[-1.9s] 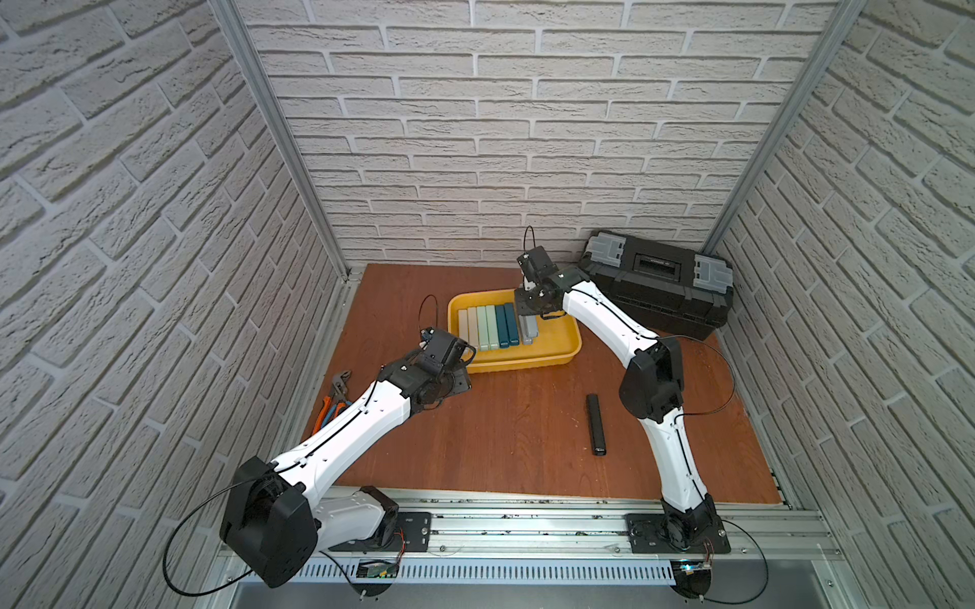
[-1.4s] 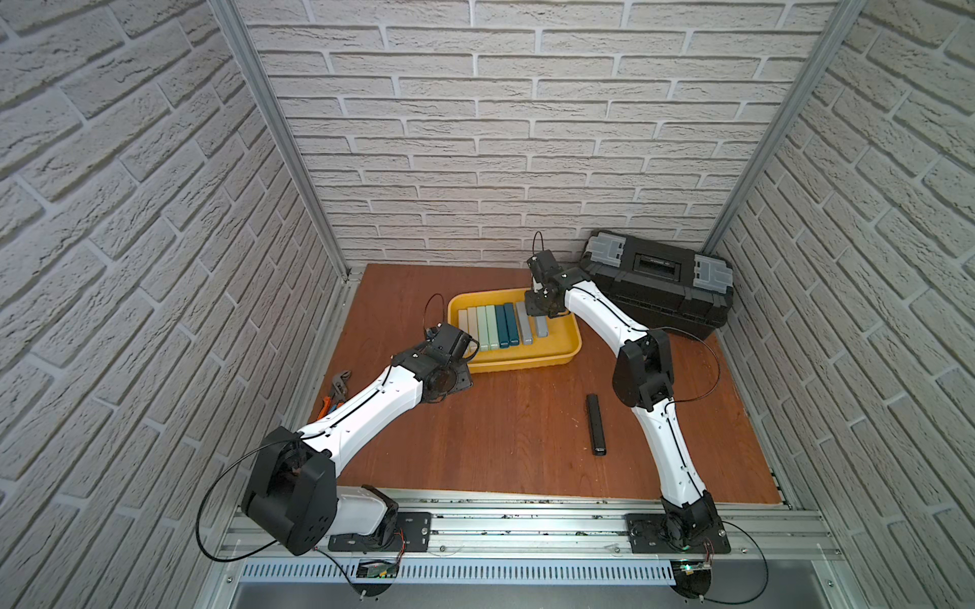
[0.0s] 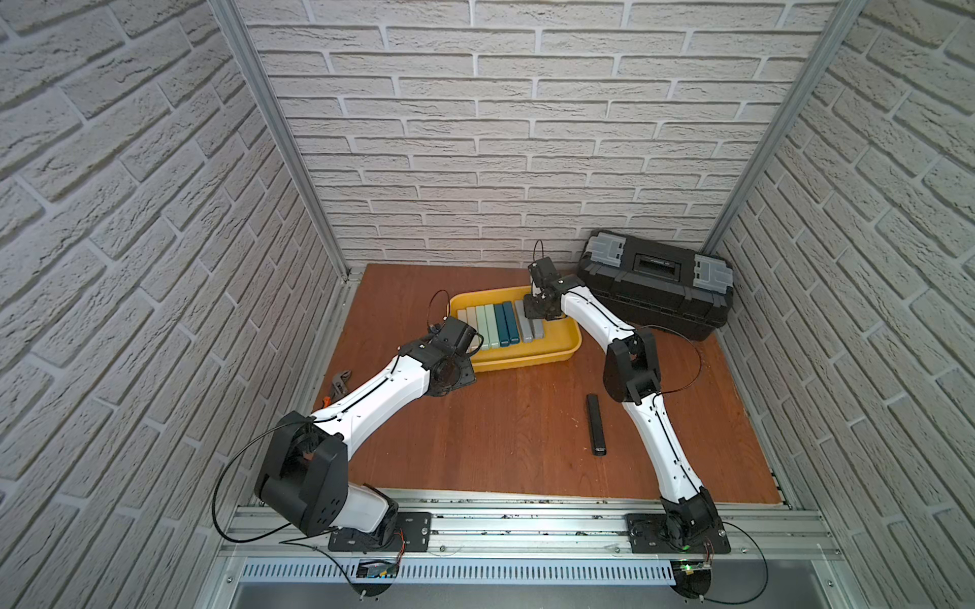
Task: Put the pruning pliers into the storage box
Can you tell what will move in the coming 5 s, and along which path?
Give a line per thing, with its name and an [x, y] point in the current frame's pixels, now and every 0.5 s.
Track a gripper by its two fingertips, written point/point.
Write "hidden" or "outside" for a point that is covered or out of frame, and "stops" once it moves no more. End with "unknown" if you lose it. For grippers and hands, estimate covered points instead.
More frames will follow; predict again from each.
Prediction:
black bar: [596, 423] [596, 423] [596, 423] [596, 423] [596, 423] [596, 423] [595, 423] [589, 410] [569, 351] [553, 312] [550, 315]
robot's right gripper: [530, 311]/[539, 311] [530, 311]/[541, 311] [549, 288]/[562, 288] [588, 368]/[607, 366] [592, 416]/[614, 416] [583, 419]/[603, 420] [587, 421]/[599, 421] [587, 418]/[597, 419] [558, 336]/[568, 335] [547, 304]/[556, 303] [544, 308]/[552, 307]

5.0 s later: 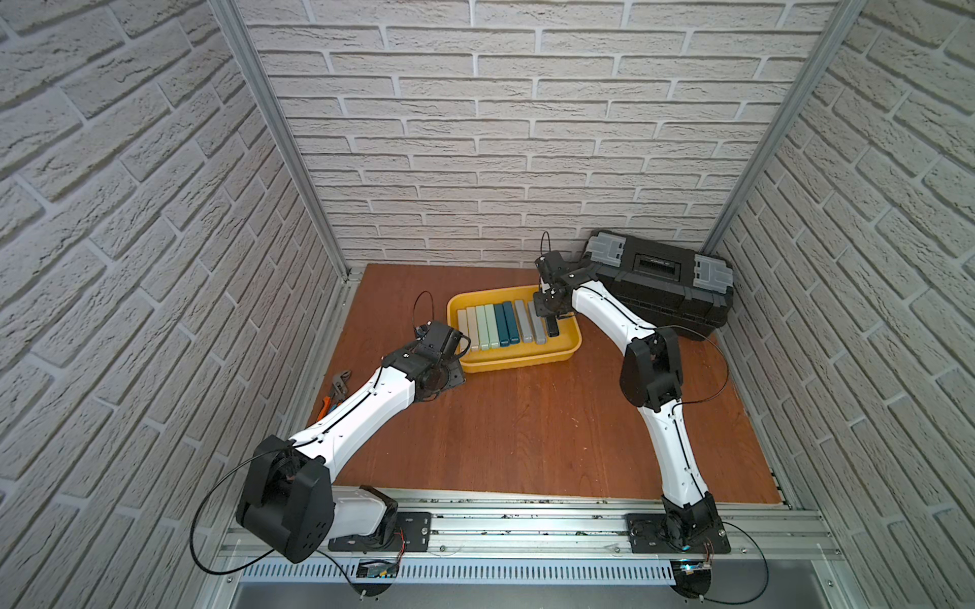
robot's left gripper: [434, 382]/[455, 371] [435, 376]/[455, 365] [435, 376]/[456, 364] [436, 375]/[456, 364] [437, 376]/[457, 364] [437, 377]/[457, 366] [433, 380]/[454, 368] [432, 381]/[453, 370] [425, 383]/[447, 373] [379, 369]/[414, 359] [366, 363]/[401, 355]
robot's right gripper: [544, 308]/[552, 307] [545, 308]/[553, 307] [546, 312]/[554, 311] [545, 311]/[553, 310] [541, 313]/[556, 312] [551, 305]/[565, 304] [578, 325]/[589, 324] [582, 340]/[592, 340] [603, 360]/[618, 359] [612, 361]/[653, 357] [627, 362]/[663, 363]

